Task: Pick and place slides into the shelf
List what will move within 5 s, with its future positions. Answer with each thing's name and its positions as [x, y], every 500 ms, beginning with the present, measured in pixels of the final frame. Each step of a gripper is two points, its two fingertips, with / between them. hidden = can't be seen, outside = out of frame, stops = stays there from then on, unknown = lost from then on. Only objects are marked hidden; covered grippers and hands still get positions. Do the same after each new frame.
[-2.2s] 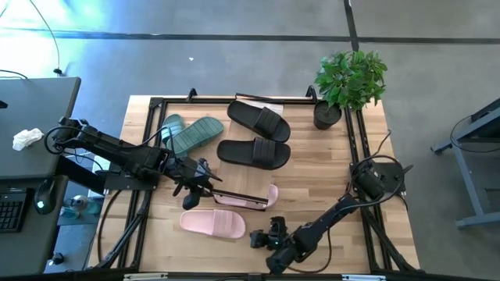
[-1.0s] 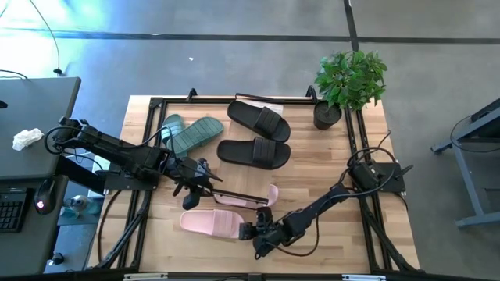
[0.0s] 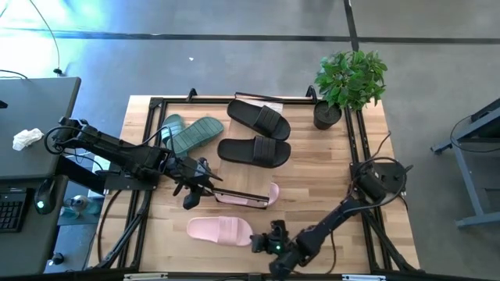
pink slide sandal: [220, 230] [252, 239] [295, 228] [310, 198] [307, 181] [302, 167] [295, 164] [287, 167] [278, 170] [269, 171] [259, 172]
robot's right gripper: [252, 236]/[252, 236] [280, 246]/[280, 246] [325, 222]/[325, 222] [340, 192]/[340, 192] [335, 175]/[335, 175] [329, 157]/[329, 157] [325, 157]/[325, 157] [320, 164]/[320, 164] [310, 171]/[310, 171] [298, 173]/[298, 173] [289, 170]/[289, 170]

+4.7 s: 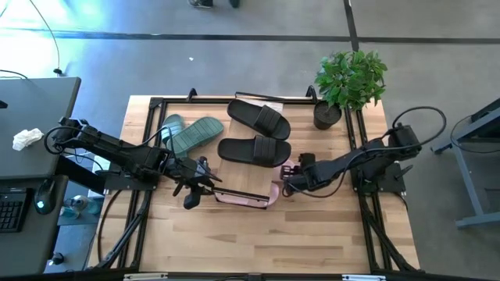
pink slide sandal: [266, 171] [257, 172] [254, 172] [254, 172] stops
robot's right gripper: [295, 171]/[295, 171] [284, 172]/[284, 172] [283, 177]/[283, 177] [282, 176]/[282, 176] [281, 175]/[281, 175] [279, 175]/[282, 175] [283, 172]/[289, 171] [298, 180]/[298, 179] [288, 172]/[288, 172] [282, 173]/[282, 173] [283, 174]/[283, 174]

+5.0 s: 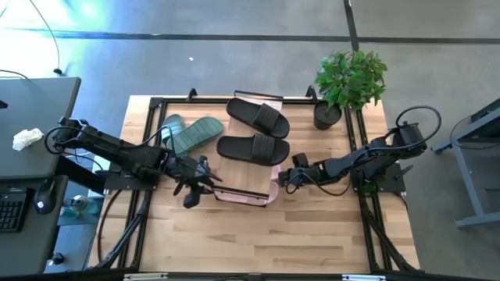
robot's left gripper: [215, 188]/[214, 194] [211, 190]/[209, 196] [193, 188]/[191, 194] [182, 146]/[182, 152] [189, 153]/[189, 159] [185, 154]/[189, 166] [172, 146]/[182, 153] [168, 140]/[177, 142] [166, 141]/[177, 141] [167, 143]/[179, 143] [180, 143]/[188, 143]
robot's right gripper: [283, 174]/[283, 174] [283, 174]/[283, 174] [285, 174]/[285, 174] [293, 173]/[293, 173] [296, 174]/[296, 174] [296, 175]/[296, 175] [293, 179]/[293, 179] [289, 191]/[289, 191] stops

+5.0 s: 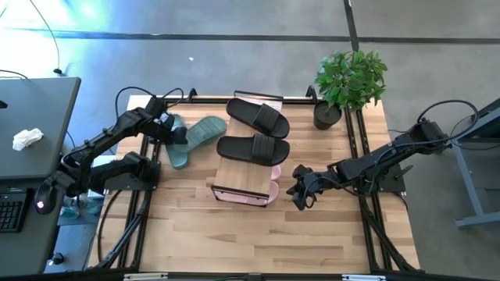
green slide sandal: [198, 134] [197, 125] [195, 115] [191, 102] [189, 85] [178, 66] [175, 49] [179, 36] [215, 61] [235, 87] [238, 105]
robot's left gripper: [180, 144]/[188, 143] [186, 140]/[188, 140] [183, 125]/[185, 125] [179, 119]/[180, 120] [176, 108]/[178, 109] [172, 93]/[173, 95] [156, 74]/[158, 78] [152, 54]/[155, 58] [184, 59]/[186, 62] [207, 83]/[207, 85] [209, 98]/[209, 100]
robot's right gripper: [287, 193]/[287, 193] [287, 193]/[287, 193] [286, 193]/[286, 193] [285, 193]/[285, 193] [285, 193]/[285, 193] [282, 194]/[282, 194] [281, 182]/[281, 182] [302, 140]/[302, 140] [302, 116]/[302, 116] [300, 110]/[300, 114] [288, 105]/[287, 111]

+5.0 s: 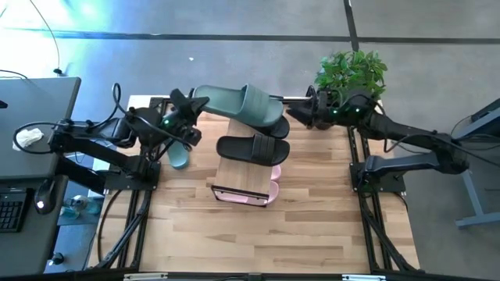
green slide sandal: [238, 105] [243, 108] [245, 108] [253, 105] [280, 124] [307, 144] [319, 154] [310, 148] [300, 152] [296, 150] [281, 147]
robot's left gripper: [209, 98]/[209, 100] [216, 101]/[215, 103] [216, 101]/[216, 104] [207, 96]/[209, 105] [186, 89]/[192, 100] [188, 91]/[193, 100] [188, 91]/[193, 101] [194, 101]/[198, 110] [197, 109]/[199, 117] stops
robot's right gripper: [288, 105]/[287, 111] [278, 109]/[277, 115] [277, 112]/[277, 113] [286, 108]/[286, 108] [319, 150]/[319, 150] [345, 173]/[345, 173] [346, 147]/[346, 147] [331, 149]/[331, 149] [325, 157]/[325, 157] [322, 157]/[323, 157] [309, 154]/[309, 154]

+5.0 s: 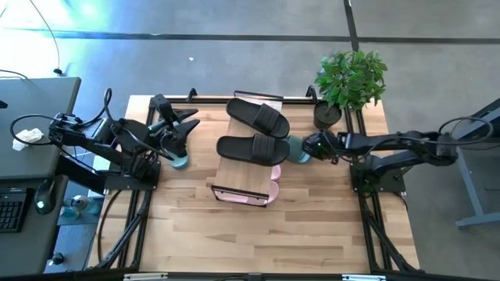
green slide sandal: [281, 147] [272, 144] [265, 143] [261, 142] stops
robot's left gripper: [199, 111]/[201, 119] [199, 112]/[201, 119] [199, 112]/[201, 119] [199, 112]/[201, 119] [199, 111]/[201, 119] [198, 111]/[200, 119] [192, 110]/[194, 118] [182, 117]/[183, 125] [179, 122]/[181, 129] [178, 126]/[181, 133] [177, 129]/[180, 136]
robot's right gripper: [309, 154]/[309, 154] [297, 149]/[297, 149] [284, 147]/[284, 147] [279, 149]/[280, 149] [277, 151]/[281, 152] [281, 147]/[288, 148] [288, 144]/[295, 144] [292, 141]/[298, 141] [306, 146]/[312, 144] [307, 152]/[311, 148] [307, 155]/[311, 150]

